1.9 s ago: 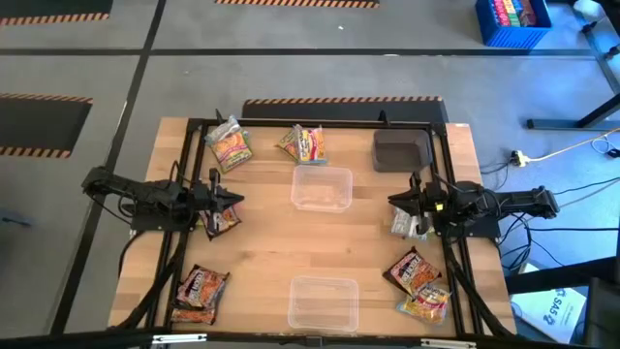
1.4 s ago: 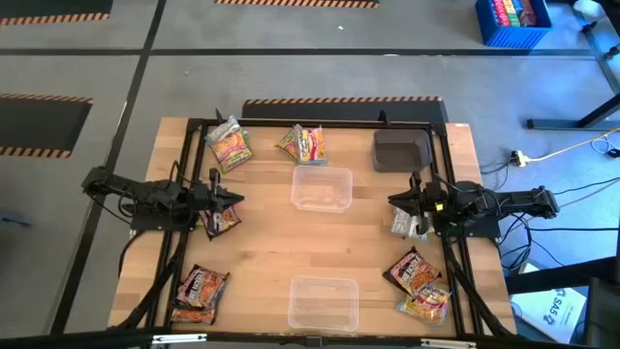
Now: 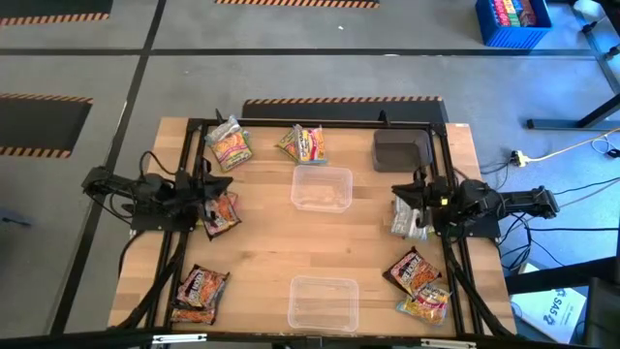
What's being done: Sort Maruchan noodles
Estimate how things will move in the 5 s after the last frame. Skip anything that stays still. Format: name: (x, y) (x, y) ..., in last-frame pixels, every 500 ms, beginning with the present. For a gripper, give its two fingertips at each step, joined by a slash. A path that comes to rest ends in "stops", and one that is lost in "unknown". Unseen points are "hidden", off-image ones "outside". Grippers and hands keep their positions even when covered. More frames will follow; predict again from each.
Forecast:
robot's left gripper: (233, 179)/(233, 179) (236, 165)/(236, 165) (260, 153)/(261, 153) (286, 136)/(287, 136) (302, 126)/(307, 132) (304, 125)/(309, 132) (293, 126)/(299, 129) (300, 138)/(305, 141) (300, 135)/(306, 138) stops
robot's right gripper: (393, 189)/(393, 187) (395, 174)/(396, 173) (393, 177)/(393, 175) (391, 180)/(392, 178) (392, 175)/(397, 167) (393, 167)/(403, 154) (392, 169)/(402, 156) (390, 172)/(399, 159) stops

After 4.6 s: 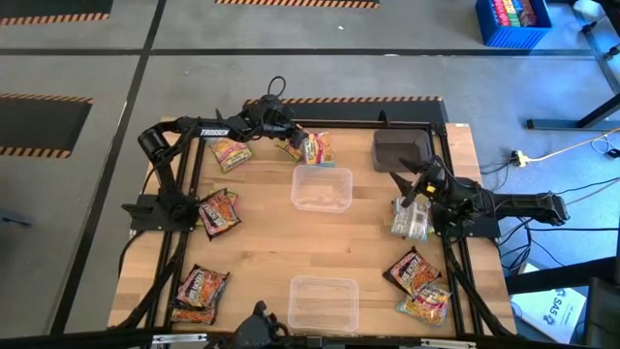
clear plastic container: (324, 303) (324, 303) (324, 303) (324, 303) (324, 303) (324, 303) (322, 302) (317, 299) (317, 296) stops
robot's left gripper: (303, 132)/(308, 136) (302, 133)/(307, 138) (303, 134)/(308, 138) (303, 134)/(308, 138) (299, 130)/(304, 134) (300, 135)/(306, 139) (302, 134)/(308, 137) (306, 139)/(313, 142) (310, 141)/(316, 144) stops
robot's right gripper: (390, 172)/(398, 161) (386, 173)/(395, 161) (376, 167)/(386, 154) (358, 155)/(368, 142) (343, 146)/(351, 136) (332, 146)/(340, 136) (331, 150)/(339, 140) (329, 152)/(336, 143) (325, 154)/(330, 145) (323, 152)/(328, 142) (323, 150)/(328, 140)

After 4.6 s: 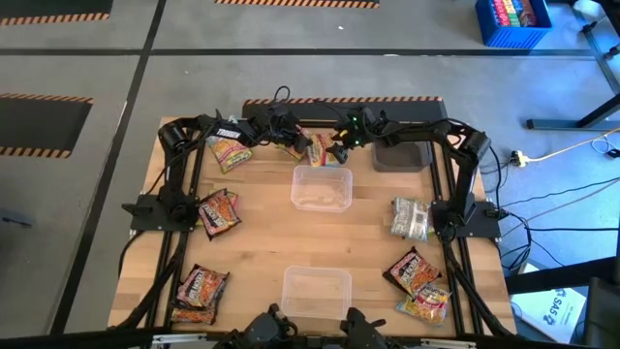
yellow noodle packet with blue edge: (322, 150) (322, 147) (323, 144) (323, 147) (319, 171) (319, 180) (321, 192) (323, 193) (321, 191) (341, 166) (352, 148)
robot's left gripper: (312, 142)/(315, 145) (315, 140)/(315, 140) (317, 131)/(317, 131) (317, 139)/(317, 139) (311, 164)/(311, 164) (314, 173)/(314, 173) (314, 185)/(314, 185) (318, 186)/(318, 186) (318, 183)/(318, 183) (312, 173)/(312, 179) (287, 213)/(286, 217)
robot's right gripper: (322, 152)/(328, 142) (324, 149)/(330, 139) (343, 142)/(349, 129) (360, 153)/(365, 140) (353, 177)/(355, 161) (348, 189)/(348, 173) (344, 184)/(343, 167) (327, 193)/(327, 177) (325, 197)/(324, 188) (336, 187)/(336, 181) (359, 148)/(361, 143)

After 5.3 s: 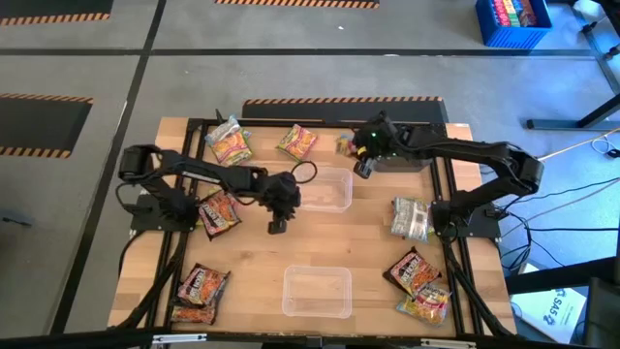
yellow noodle packet with blue edge: (349, 145) (348, 160) (349, 165) (347, 165) (341, 154) (335, 153) (334, 158) (336, 159) (337, 157) (328, 155) (321, 156)
robot's left gripper: (295, 213)/(295, 217) (293, 183)/(294, 187) (295, 166)/(297, 170) (297, 157)/(299, 160) (290, 147)/(292, 151) (308, 149)/(310, 163) (323, 149)/(324, 167) (330, 153)/(332, 166) (331, 156)/(332, 163) (317, 150)/(318, 158) (304, 150)/(304, 157)
robot's right gripper: (352, 155)/(354, 150) (354, 170)/(356, 165) (354, 174)/(356, 169) (352, 174)/(354, 169) (349, 156)/(350, 151) (338, 162)/(339, 156) (337, 167)/(337, 160) (337, 166)/(337, 159) (337, 167)/(337, 155) (360, 176)/(361, 160) (363, 178)/(364, 163)

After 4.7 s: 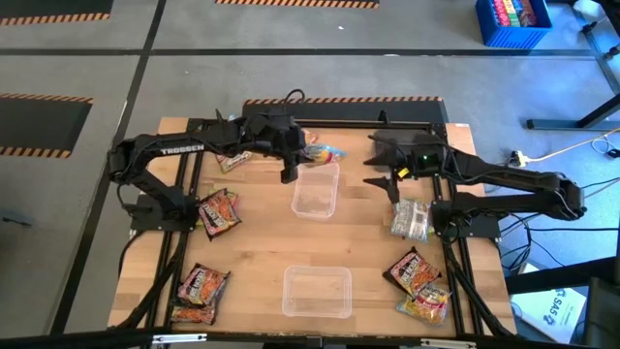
yellow noodle packet with blue edge: (322, 154) (321, 158) (321, 162) (323, 164) (324, 166) (321, 167) (319, 169) (316, 167) stops
robot's left gripper: (311, 152)/(311, 159) (305, 148)/(305, 156) (311, 160)/(310, 166) (316, 161)/(315, 168) (314, 162)/(313, 168) (313, 168)/(313, 174) (313, 163)/(313, 172) (316, 151)/(316, 161) (311, 142)/(311, 152) (273, 150)/(276, 162) (259, 160)/(262, 171)
robot's right gripper: (363, 180)/(364, 165) (363, 177)/(365, 162) (363, 177)/(365, 162) (363, 177)/(365, 162) (363, 178)/(365, 163) (363, 178)/(365, 163) (363, 178)/(365, 164) (363, 179)/(365, 164) (363, 179)/(365, 164) (358, 192)/(358, 175) (349, 192)/(350, 176)

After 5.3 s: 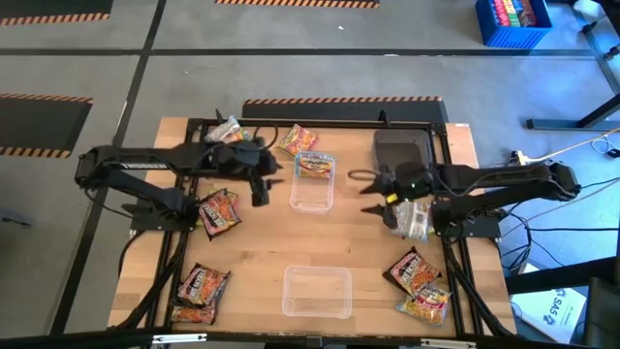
silvery white noodle packet: (410, 219) (410, 219) (410, 219) (410, 219) (410, 219) (411, 219) (414, 218) (407, 208) (399, 201) (380, 208) (360, 212)
robot's left gripper: (285, 170)/(286, 181) (300, 186)/(299, 198) (301, 188)/(299, 200) (301, 187)/(300, 199) (300, 187)/(300, 199) (300, 188)/(299, 199) (300, 188)/(299, 200) (300, 188)/(299, 200) (300, 188)/(299, 199) (300, 182)/(300, 195) (322, 182)/(322, 204)
robot's right gripper: (362, 211)/(362, 196) (380, 220)/(383, 207) (380, 251)/(378, 235) (390, 244)/(391, 228) (396, 236)/(399, 221) (396, 233)/(400, 219) (401, 224)/(402, 222) (396, 219)/(397, 216) (398, 205)/(399, 202) (376, 214)/(376, 211) (360, 215)/(360, 212)

